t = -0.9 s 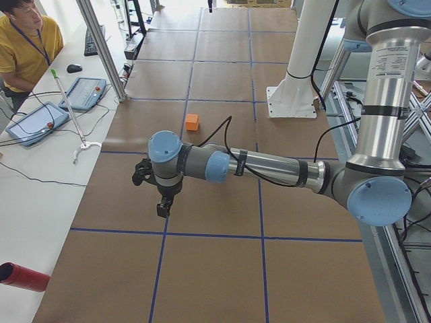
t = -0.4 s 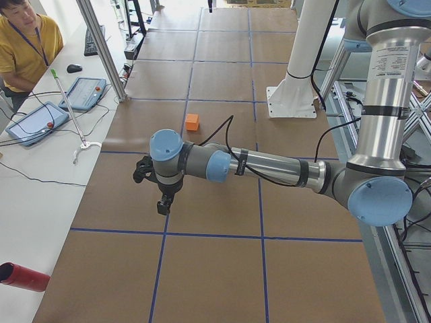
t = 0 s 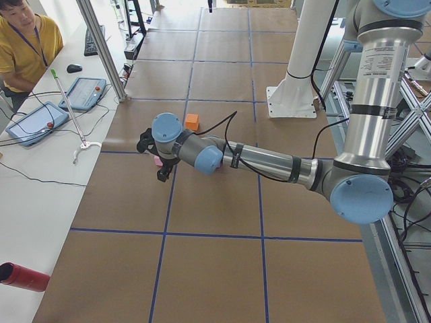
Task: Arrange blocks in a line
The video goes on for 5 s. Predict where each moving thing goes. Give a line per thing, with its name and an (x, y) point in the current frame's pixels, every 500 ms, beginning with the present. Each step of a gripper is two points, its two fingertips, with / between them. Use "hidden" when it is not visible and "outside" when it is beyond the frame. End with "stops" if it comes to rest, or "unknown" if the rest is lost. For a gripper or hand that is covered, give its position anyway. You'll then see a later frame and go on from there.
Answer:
orange cube: (192, 122) (192, 122) (192, 122) (192, 122) (192, 123) (193, 124) (190, 142) (190, 153) (191, 159) stops
left gripper: (162, 181)/(165, 176) (170, 153)/(172, 148) (179, 142)/(181, 136) (188, 130)/(189, 124) (191, 128)/(192, 121) (192, 129)/(193, 122) (190, 148)/(190, 141) (190, 159)/(190, 152) (190, 164)/(191, 157) (175, 164)/(177, 158) (169, 179)/(171, 172)

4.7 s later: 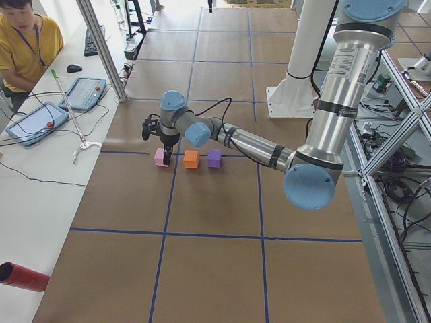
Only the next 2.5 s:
left gripper: (166, 164)/(168, 158) (172, 193)/(174, 186) (177, 222)/(179, 214) (179, 234)/(181, 226) stops

